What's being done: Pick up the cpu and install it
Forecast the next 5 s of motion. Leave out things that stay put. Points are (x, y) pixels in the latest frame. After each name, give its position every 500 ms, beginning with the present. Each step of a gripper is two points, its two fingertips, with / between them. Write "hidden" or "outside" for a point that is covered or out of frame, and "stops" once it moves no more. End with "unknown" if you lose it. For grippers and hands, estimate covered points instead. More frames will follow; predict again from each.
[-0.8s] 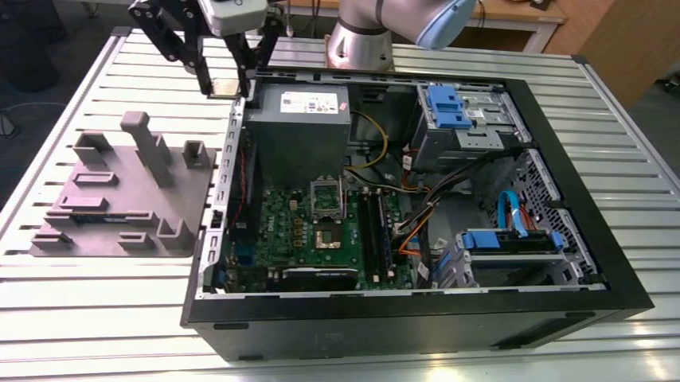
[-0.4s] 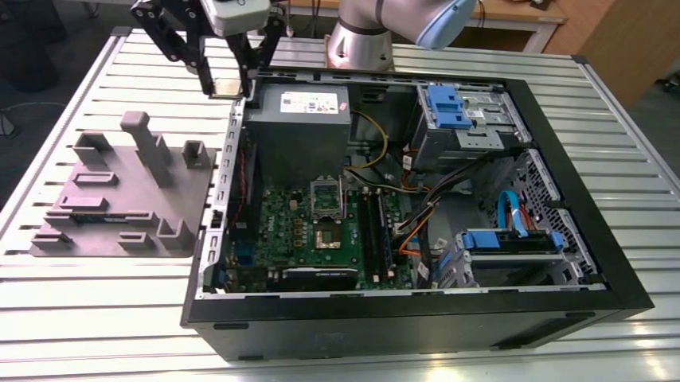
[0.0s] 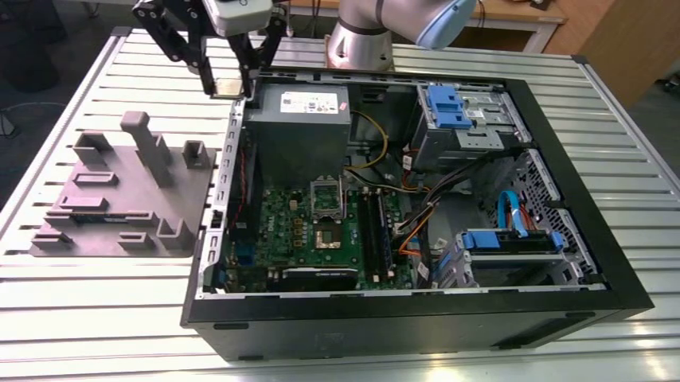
square silver CPU chip: (228, 88) (230, 88) (232, 88) (234, 88) (235, 88) (237, 88) (239, 88) (240, 88) stops
gripper: (249, 99)/(216, 98) (250, 99)/(217, 98) (252, 99)/(219, 98) (253, 99)/(220, 98) (255, 99)/(222, 98) (257, 99)/(224, 98) (258, 99)/(226, 98) (260, 99)/(227, 98) stops

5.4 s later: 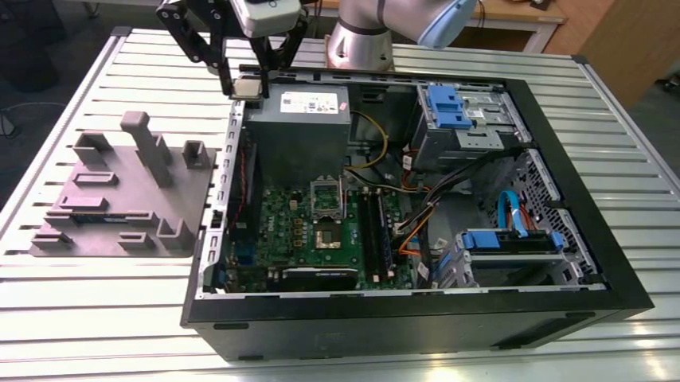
square silver CPU chip: (246, 89) (248, 89) (251, 89) (252, 89) (254, 89) (255, 89) (257, 89) (259, 89) (260, 89) stops
gripper: (266, 99)/(233, 98) (268, 99)/(235, 98) (269, 99)/(237, 98) (272, 99)/(239, 98) (273, 99)/(241, 98) (275, 99)/(242, 98) (276, 99)/(244, 98) (278, 99)/(245, 98) stops

